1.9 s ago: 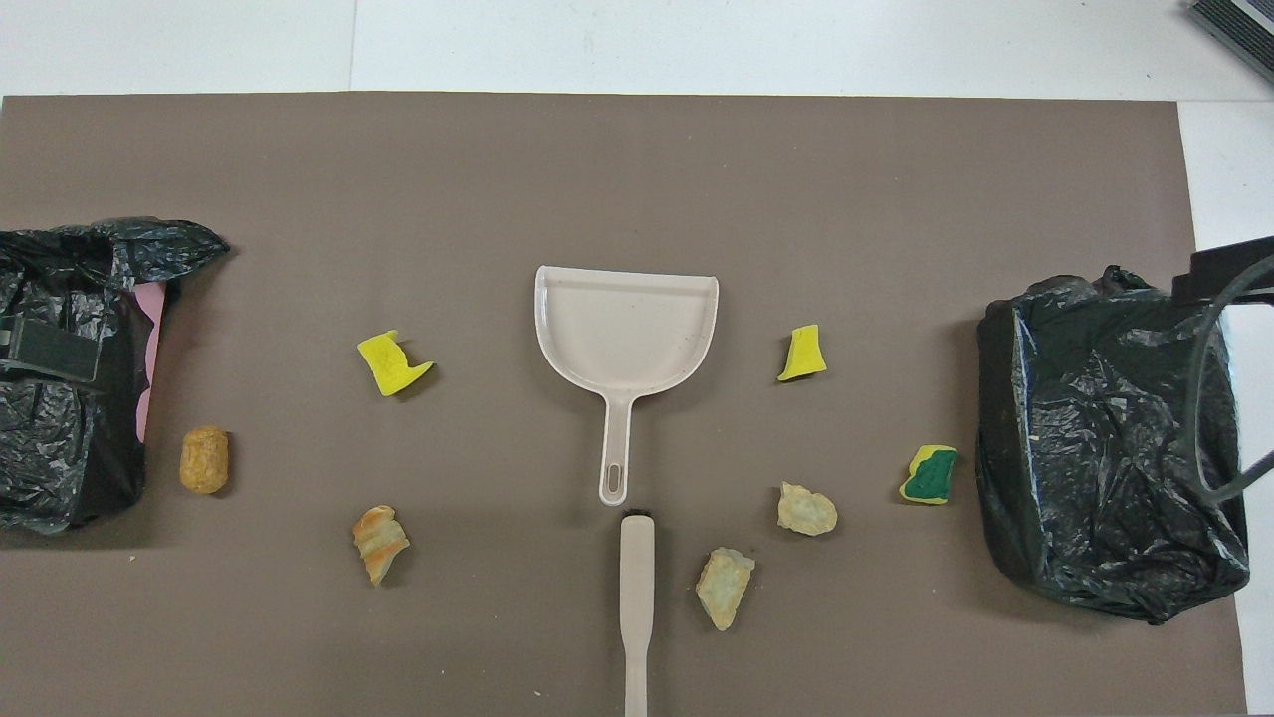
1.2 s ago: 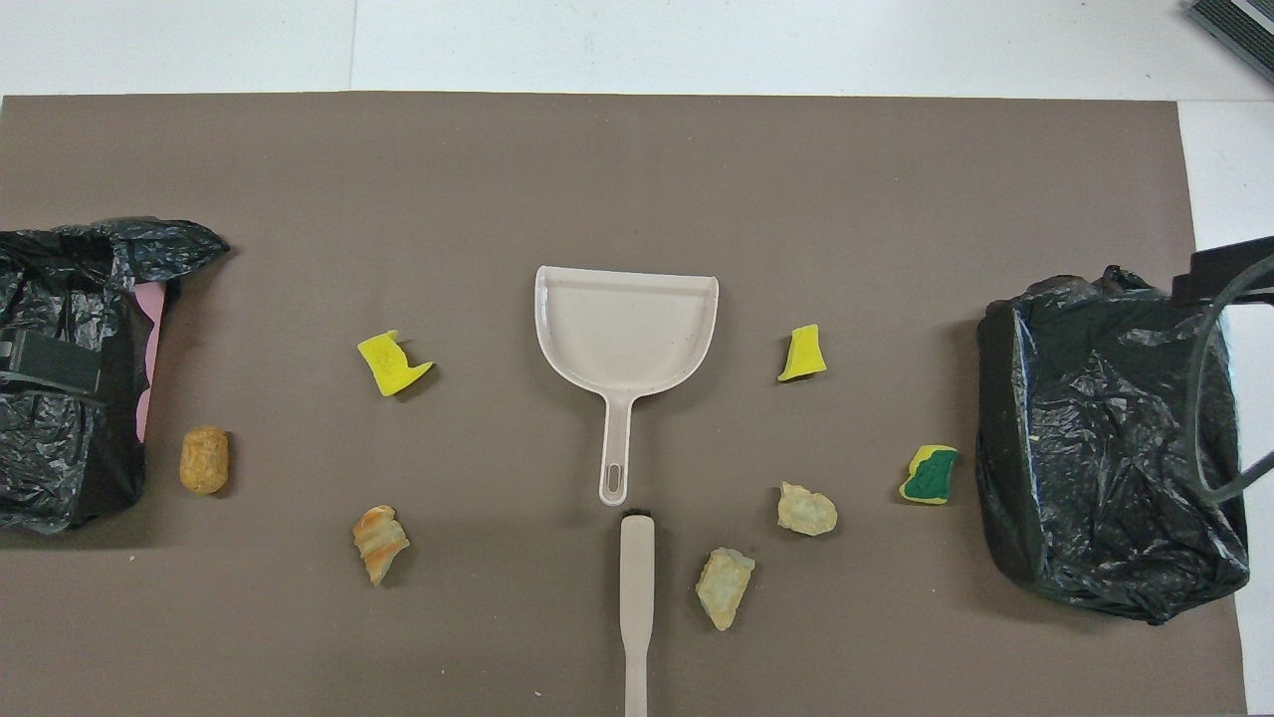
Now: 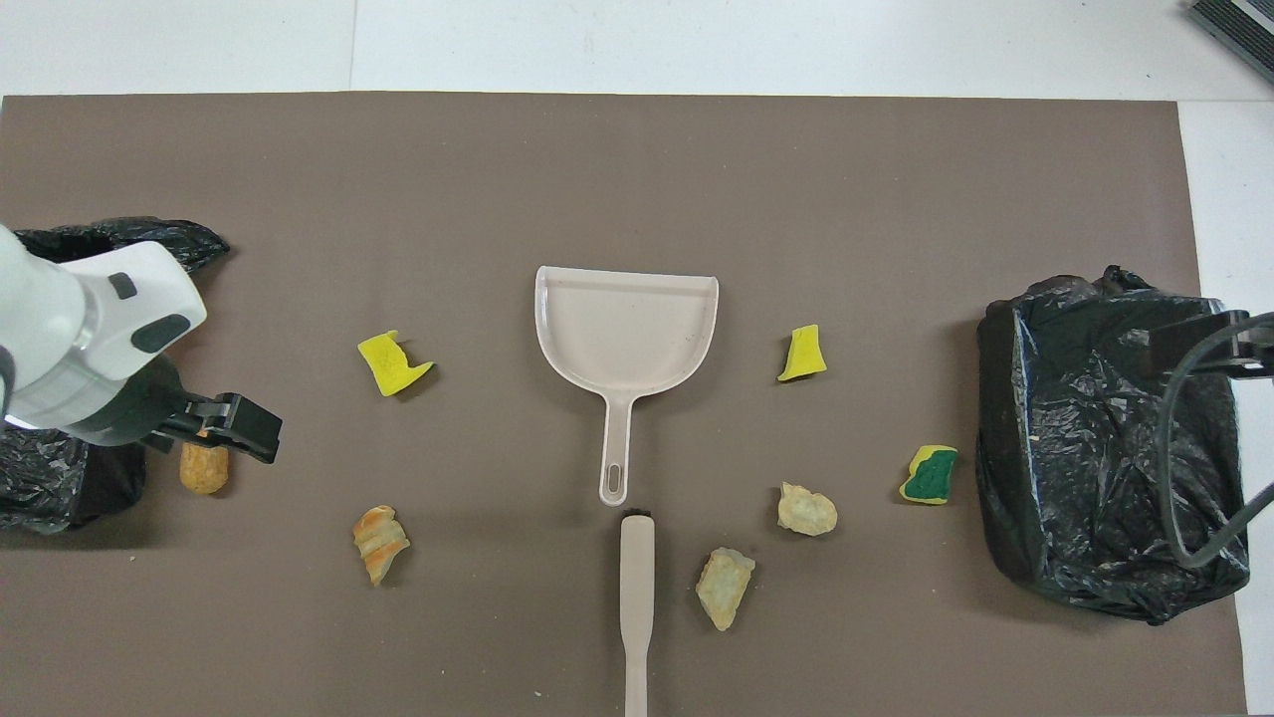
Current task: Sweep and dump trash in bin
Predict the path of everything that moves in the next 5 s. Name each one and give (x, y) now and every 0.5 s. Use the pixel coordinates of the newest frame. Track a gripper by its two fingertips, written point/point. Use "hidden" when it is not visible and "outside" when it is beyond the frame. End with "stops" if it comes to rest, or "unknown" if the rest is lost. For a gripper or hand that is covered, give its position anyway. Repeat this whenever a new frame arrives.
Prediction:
beige dustpan: (625, 354) (625, 354) (625, 354) (625, 354) (625, 354) (625, 354) (628, 353) (665, 336) (666, 367) (691, 410) (685, 431)
beige hand brush: (637, 621) (637, 621) (637, 621) (637, 621) (637, 621) (637, 621) (637, 621) (639, 620) (570, 577) (456, 515) (298, 466)
robot's left gripper: (267, 450)/(170, 442) (380, 487)/(297, 471) (516, 563)/(441, 537) (641, 667)/(564, 644) (672, 701)/(598, 679) (679, 703)/(605, 685) (670, 698)/(616, 686) (651, 688)/(629, 684) (589, 637)/(567, 638) (479, 567)/(456, 572) (314, 520)/(290, 523)
robot's right gripper: outside/(1148, 365) (1142, 320)/(1026, 318) (957, 323)/(862, 315) (815, 362)/(732, 356) (685, 416)/(608, 407) (654, 437)/(583, 432) (631, 442)/(606, 441) (703, 415)/(677, 418) (756, 426)/(739, 445) (800, 417)/(793, 442) (785, 417)/(784, 443)

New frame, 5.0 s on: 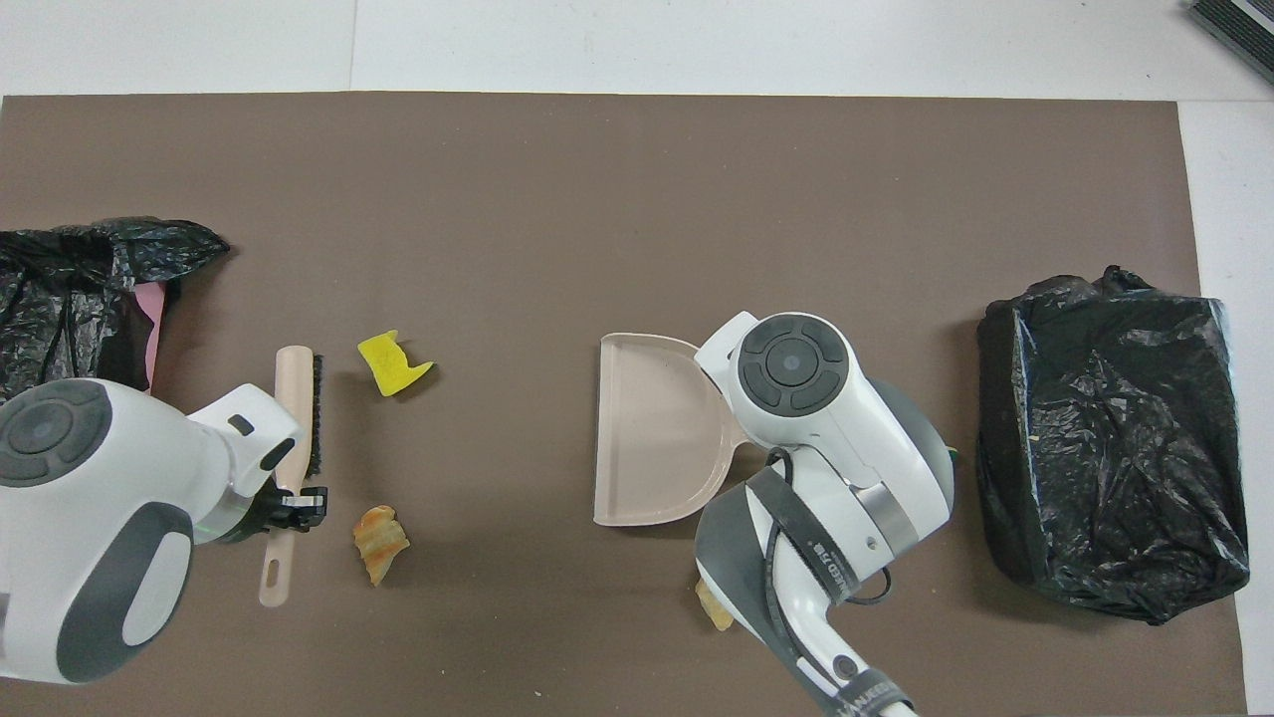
beige hand brush: (291, 464) (164, 498) (156, 537) (236, 503) (303, 461) (299, 432) (341, 419) (453, 443) (560, 483) (580, 507) (452, 518)
notched yellow sponge piece: (392, 364) (392, 364) (392, 364) (392, 364) (392, 364) (392, 364) (418, 368) (518, 393) (616, 427) (657, 440) (657, 440)
brown oval nugget: hidden (203, 460) (215, 456) (288, 437) (357, 420) (353, 420) (382, 424) (490, 449) (591, 486) (646, 499) (657, 503)
robot's left gripper: (307, 520)/(283, 523) (168, 553)/(140, 556) (148, 605)/(120, 610) (256, 559)/(232, 562) (312, 500)/(289, 502) (283, 461)/(260, 462) (346, 469)/(324, 470) (445, 494)/(425, 490) (571, 541)/(551, 539) (630, 545)/(610, 551) (465, 562)/(441, 568)

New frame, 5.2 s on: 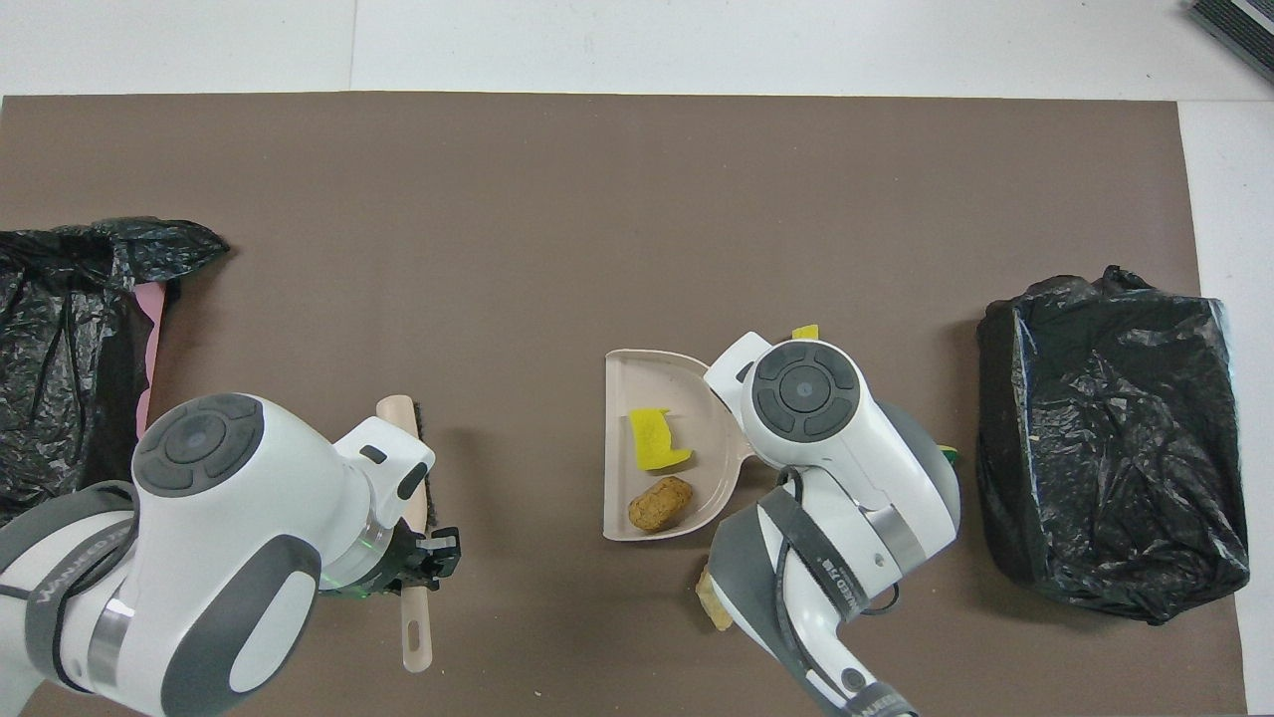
beige dustpan: (691, 442) (688, 442) (687, 442) (687, 442) (687, 442) (687, 442) (699, 432) (795, 396) (950, 356) (1103, 379) (1215, 421)
beige hand brush: (408, 522) (341, 573) (362, 580) (454, 560) (570, 536) (602, 516) (567, 521) (558, 558) (574, 597) stops
notched yellow sponge piece: (657, 440) (654, 439) (653, 438) (654, 437) (656, 436) (675, 425) (691, 411) (788, 376) (946, 336) (1094, 356) (1210, 394)
brown oval nugget: (661, 504) (658, 503) (657, 502) (663, 501) (673, 500) (693, 485) (707, 471) (804, 439) (963, 407) (1115, 429) (1236, 467)
orange-striped bread piece: hidden (381, 542) (401, 532) (485, 513) (605, 492) (654, 485) (666, 472) (756, 439) (906, 405) (1051, 428) (1166, 469)
robot's left gripper: (430, 578)/(406, 585) (364, 629)/(339, 639) (377, 636)/(354, 647) (470, 598)/(449, 605) (581, 588)/(560, 589) (629, 573)/(608, 571) (569, 564)/(547, 567) (568, 628)/(545, 631) (592, 662)/(570, 664) (613, 644)/(550, 654) (565, 534)/(488, 546)
robot's right gripper: (790, 430)/(791, 455) (787, 429)/(787, 453) (788, 430)/(788, 455) (788, 431)/(788, 456) (788, 431)/(788, 456) (788, 431)/(788, 456) (793, 428)/(793, 453) (882, 389)/(881, 415) (1097, 348)/(1095, 377) (1246, 380)/(1246, 409) outside

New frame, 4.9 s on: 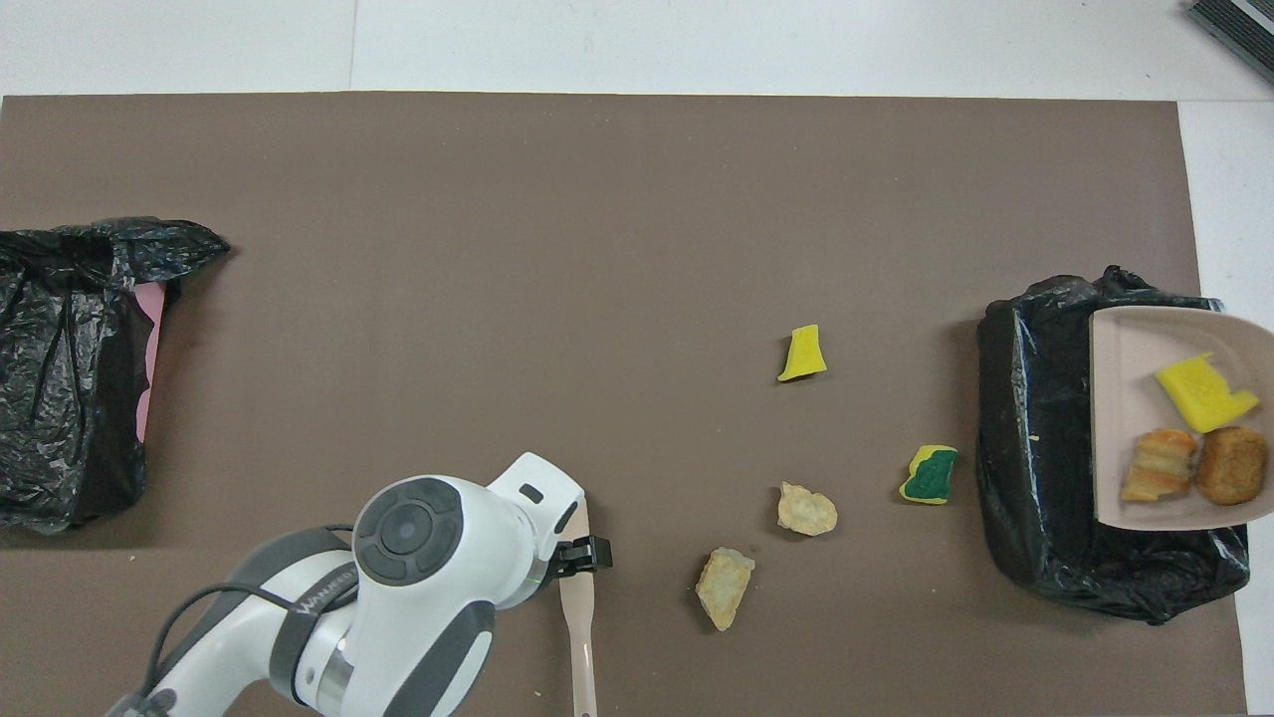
beige dustpan: (1208, 418) (1233, 430) (1235, 432) (1238, 429) (1253, 415) (1258, 416) (1258, 418) (1151, 387) (978, 284) (800, 239) (648, 263)
notched yellow sponge piece: (1204, 392) (1226, 401) (1207, 406) (1187, 415) (1186, 412) (1109, 406) (1113, 364) stops
brown oval nugget: (1232, 466) (1247, 471) (1176, 488) (1143, 502) (1139, 504) (1139, 504) (1139, 504) hidden hidden (1139, 504) (1139, 504)
orange-striped bread piece: (1159, 466) (1187, 478) (1109, 494) (1094, 496) (1093, 496) (1093, 496) (1093, 496) (1093, 496) hidden (1093, 496) (1093, 496)
robot's left gripper: (590, 562)/(515, 577) (481, 459)/(398, 466) (348, 372)/(263, 367) (253, 320)/(166, 315) (188, 327)/(90, 333) (158, 353)/(49, 360) (145, 364)/(33, 371) (130, 374)/(13, 381) stops
robot's right gripper: outside outside outside outside outside outside outside outside (1132, 313)/(1114, 343) (869, 337)/(842, 352) (669, 357)/(642, 358)

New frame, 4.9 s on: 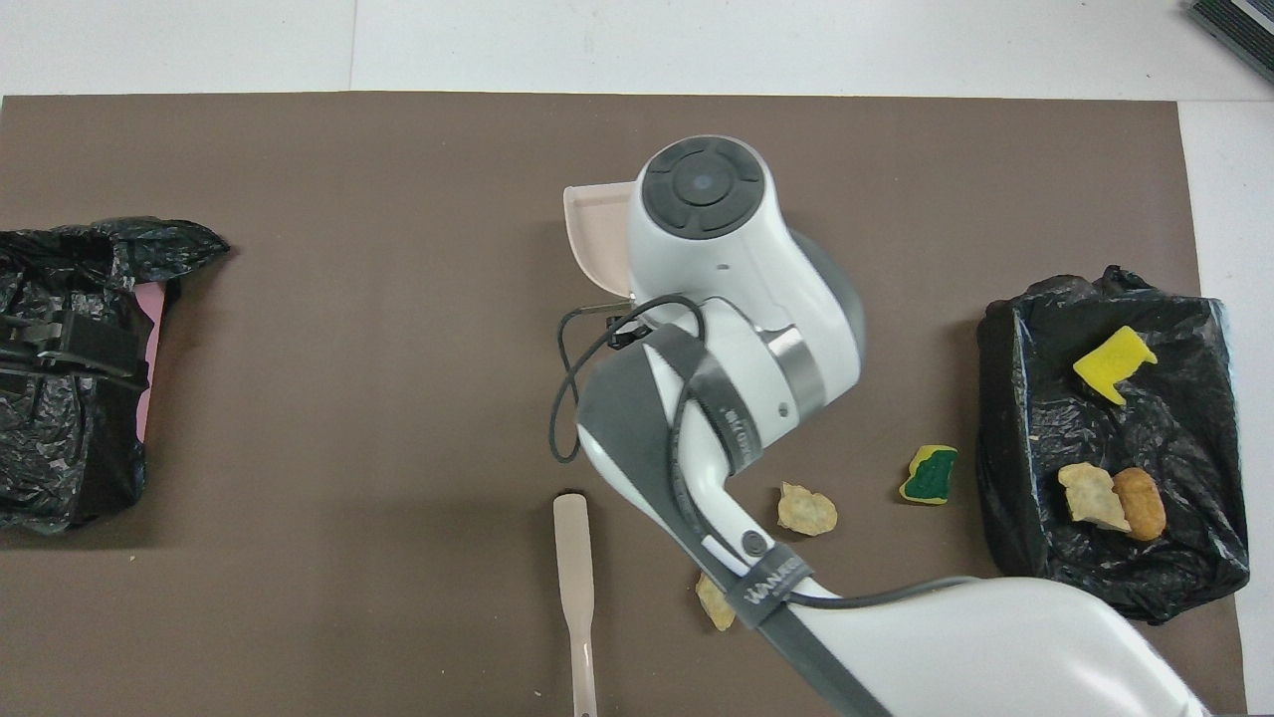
beige dustpan: (657, 259) (575, 299) (564, 302) (561, 303) (561, 303) (561, 303) (561, 303) (561, 303) (558, 303) (551, 291) (498, 260)
robot's left gripper: (133, 374)/(18, 381) (135, 373)/(20, 379) (138, 369)/(23, 375) (164, 358)/(54, 362) (260, 342)/(161, 338) (411, 351)/(325, 338) (522, 355)/(443, 352) (591, 365)/(517, 373) (578, 370)/(545, 374) (565, 362)/(541, 364) (483, 339)/(458, 333)
robot's right gripper: (687, 353)/(660, 355) (587, 381)/(562, 382) (573, 384)/(547, 384) (623, 346)/(554, 342) (736, 364)/(643, 357) (708, 550)/(611, 556) (690, 648)/(600, 658) (629, 678)/(549, 683) (633, 678)/(557, 681) (618, 677)/(573, 679) (604, 677)/(582, 678)

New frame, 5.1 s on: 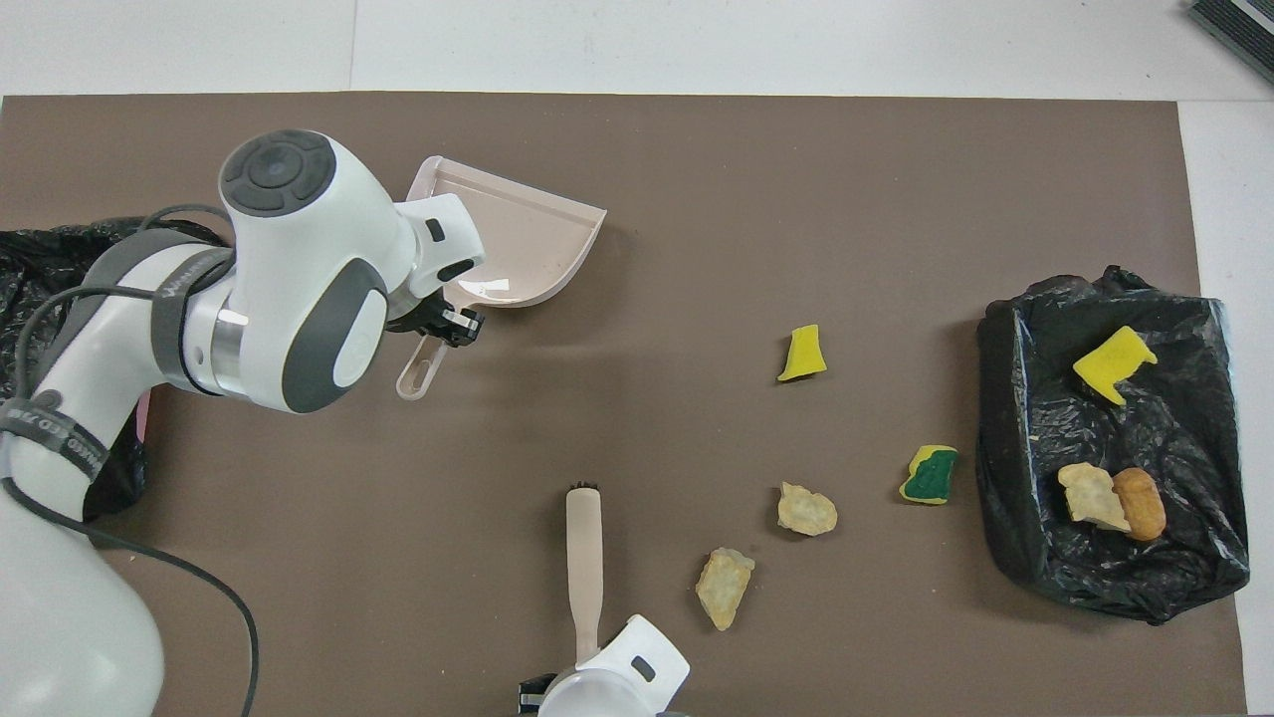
beige dustpan: (486, 253) (453, 270) (448, 321) (466, 376) (481, 439) (527, 495) (561, 524) (571, 524) stops
beige hand brush: (585, 601) (732, 587) (899, 552) (978, 538) (979, 538) (955, 544) (860, 563) (807, 572) (715, 568) (672, 554) (681, 546)
green and yellow sponge piece: (928, 474) (928, 474) (928, 474) (928, 474) (927, 474) (904, 484) (814, 512) (763, 523) (666, 520) (603, 516) (559, 518)
small pale bread piece: (806, 510) (806, 510) (806, 510) (806, 510) (806, 510) (800, 509) (766, 508) (715, 511) (642, 525) (631, 527) (627, 520)
pale tapered bread piece: (725, 588) (725, 588) (725, 588) (725, 588) (725, 588) (725, 588) (725, 588) (725, 588) (694, 585) (663, 563) (665, 562)
robot's left gripper: (458, 336)/(434, 328) (367, 336)/(351, 318) (343, 353)/(338, 330) (358, 404)/(355, 378) (374, 460)/(372, 434) (434, 531)/(429, 505) (468, 566)/(461, 540) (478, 570)/(470, 545) stops
robot's right gripper: (603, 677)/(581, 678) (736, 684)/(710, 679) (903, 636)/(877, 628) (993, 609)/(967, 604) (994, 607)/(969, 603) (987, 612)/(963, 613) (886, 637)/(863, 639) (838, 646)/(816, 649) (743, 644)/(721, 648) (693, 637)/(669, 641) (747, 603)/(722, 607)

